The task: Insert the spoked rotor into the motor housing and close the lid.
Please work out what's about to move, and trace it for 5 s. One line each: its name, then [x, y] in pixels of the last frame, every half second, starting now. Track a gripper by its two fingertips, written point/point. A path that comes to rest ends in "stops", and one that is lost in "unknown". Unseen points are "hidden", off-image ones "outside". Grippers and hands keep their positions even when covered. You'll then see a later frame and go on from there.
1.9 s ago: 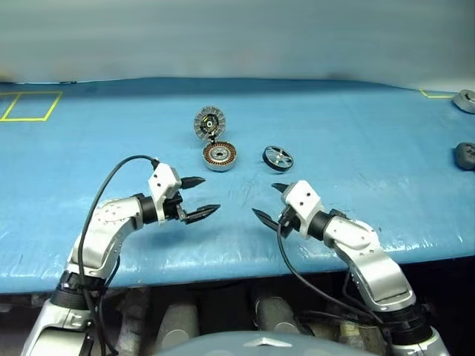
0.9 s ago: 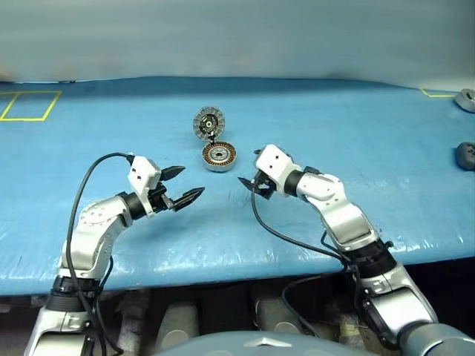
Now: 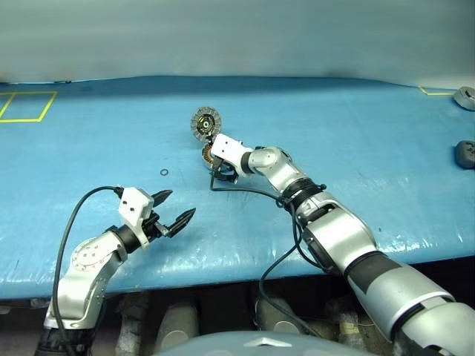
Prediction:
motor housing with copper coils: [217, 156] [215, 156] [222, 163] [246, 183] [247, 188] [249, 188] [249, 188] [248, 188] [246, 188] [251, 189] [251, 189]
round silver motor lid: [206, 123] [203, 124] [207, 130] [234, 148] [237, 152] [239, 152] [238, 152] [238, 152] [235, 153] [241, 153] [240, 152]
small dark ring washer: [164, 172] [162, 173] [164, 172] [168, 171] [166, 171] hidden [168, 171] [167, 171] [166, 172] [220, 160] [260, 168]
left gripper: [173, 191]/[196, 208] [183, 182]/[206, 201] [187, 182]/[209, 202] [194, 183]/[216, 204] [203, 180]/[222, 202] [155, 145]/[181, 158] [155, 170]/[182, 172] [162, 172]/[186, 174] [166, 173]/[177, 174] [217, 157]/[222, 163] [257, 163]/[261, 170]
right gripper: [222, 148]/[210, 172] [220, 148]/[203, 177] [227, 152]/[212, 178] [253, 171]/[235, 197] [250, 173]/[231, 208] [251, 166]/[231, 193] [275, 172]/[249, 191] [284, 170]/[258, 189] [284, 172]/[259, 191] [297, 183]/[270, 198] [305, 200]/[276, 211]

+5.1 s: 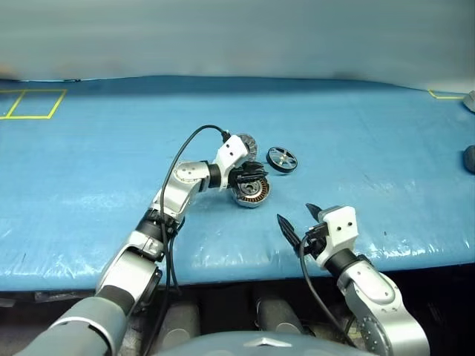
small dark ring washer: [266, 171] [262, 176] [257, 183] [256, 186] [255, 186] [253, 186] [252, 186] [251, 186] [250, 186] [246, 186] hidden
left gripper: [264, 165]/[268, 173] [261, 171]/[264, 179] [257, 179]/[259, 186] [256, 182]/[259, 189] [256, 180]/[259, 190] [251, 176]/[255, 189] [246, 171]/[251, 188] [226, 181]/[234, 199] [215, 196]/[225, 212] stops
right gripper: [306, 204]/[277, 214] [308, 205]/[278, 215] [308, 204]/[278, 214] [307, 205]/[277, 215] [305, 203]/[276, 213] [299, 198]/[274, 208] [294, 193]/[272, 203] [270, 180]/[259, 188] [252, 178]/[247, 184] [247, 183]/[243, 186] [247, 184]/[244, 187]

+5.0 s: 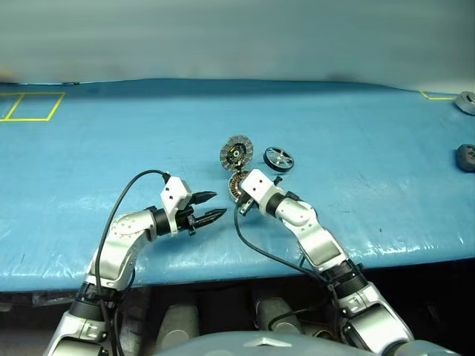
spoked rotor: [279, 159] [279, 159] [279, 159] [279, 159] [279, 159] [280, 160] [281, 161] [284, 168] [286, 177] [273, 176] [261, 179]
left gripper: [217, 194]/[227, 209] [217, 194]/[228, 209] [217, 193]/[228, 208] [217, 192]/[228, 207] [216, 192]/[228, 205] [215, 193]/[227, 208] [216, 192]/[228, 206] [217, 191]/[229, 206] [222, 185]/[232, 201] [223, 180]/[232, 197] [218, 183]/[228, 199]
right gripper: [247, 184]/[244, 187] [250, 181]/[247, 185] [262, 170]/[259, 176] [273, 159]/[270, 166] [281, 151]/[278, 159] [282, 156]/[279, 163] [283, 159]/[280, 165] [287, 166]/[283, 172] [289, 175]/[284, 182] [279, 172]/[272, 180] [269, 174]/[262, 183]

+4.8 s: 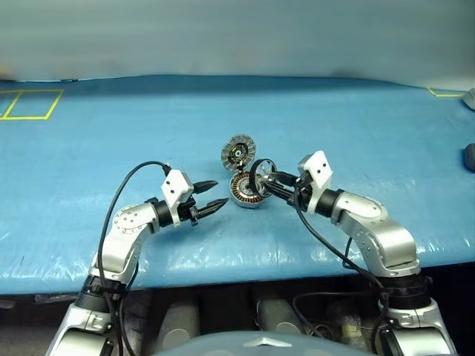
round silver motor lid: [238, 153] [238, 153] [238, 153] [238, 153] [237, 153] [237, 153] [237, 153] [240, 152] [247, 157] [258, 165] [258, 178]
spoked rotor: [263, 178] [259, 180] [255, 182] [251, 184] [248, 186] [248, 186] [248, 186] [250, 187] stops
left gripper: [218, 182]/[229, 199] [218, 183]/[228, 199] [217, 183]/[228, 200] [217, 183]/[228, 200] [217, 183]/[228, 199] [217, 182]/[228, 199] [217, 181]/[228, 197] [191, 145]/[197, 148] [225, 147]/[230, 150] [259, 154]/[262, 158] [262, 176]/[264, 180]
right gripper: [270, 174]/[263, 182] [266, 175]/[260, 185] [263, 177]/[257, 188] [260, 173]/[252, 186] [254, 175]/[248, 183] [250, 180]/[247, 183] [243, 190]/[240, 194] [256, 191]/[252, 194] [265, 206]/[261, 209] [276, 218]/[273, 221] [285, 210]/[282, 213]

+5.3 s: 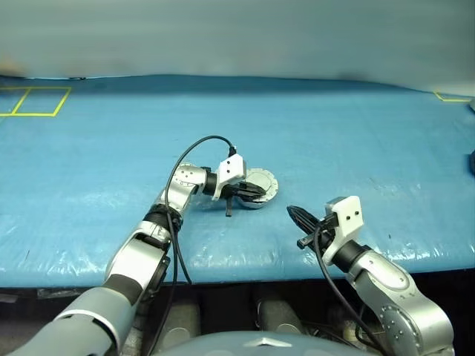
motor housing with copper coils: [254, 190] [253, 190] [252, 190] [249, 189] [249, 189] [247, 187] [246, 185] [245, 184] [244, 184] [246, 186] [249, 188]
round silver motor lid: [258, 185] [256, 185] [254, 185] [252, 185] [251, 185] [250, 183] [247, 181] [245, 180] [244, 181] [245, 183] [249, 185]
left gripper: [263, 189]/[266, 194] [251, 188]/[253, 192] [218, 210]/[220, 213] [218, 206]/[220, 209] [220, 199]/[222, 202] [221, 197]/[222, 200] [222, 195]/[223, 198] [221, 195]/[223, 198] [221, 194]/[223, 197] [216, 190]/[218, 193] [209, 182]/[211, 185]
right gripper: [290, 205]/[287, 208] [277, 184]/[267, 191] [261, 168]/[240, 185] [262, 173]/[242, 191] [260, 174]/[243, 190] [258, 172]/[241, 187] [255, 170]/[238, 184] [252, 170]/[235, 184] [251, 170]/[234, 184] [253, 172]/[235, 185] [257, 174]/[238, 187]

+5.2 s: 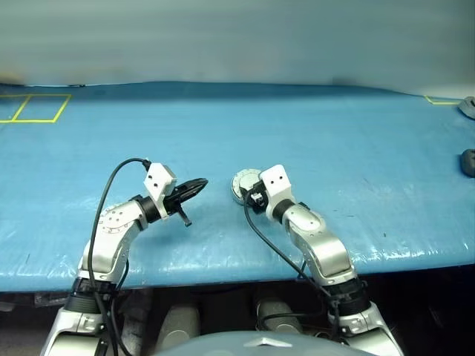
motor housing with copper coils: [250, 188] [248, 185] [246, 181] [242, 178] [238, 175] [237, 175] [236, 175] [235, 176] [240, 178] [247, 180] [255, 182]
round silver motor lid: [250, 185] [249, 182] [246, 178] [242, 175] [238, 171] [237, 172] [236, 172] [235, 173] [240, 175] [247, 177] [254, 179]
right gripper: [258, 175]/[240, 188] [257, 172]/[239, 185] [253, 167]/[236, 179] [248, 162]/[231, 175] [243, 157]/[226, 170] [240, 159]/[224, 172] [240, 159]/[224, 172] [239, 160]/[222, 173] [244, 163]/[228, 176] [251, 166]/[235, 179] [258, 170]/[243, 183]

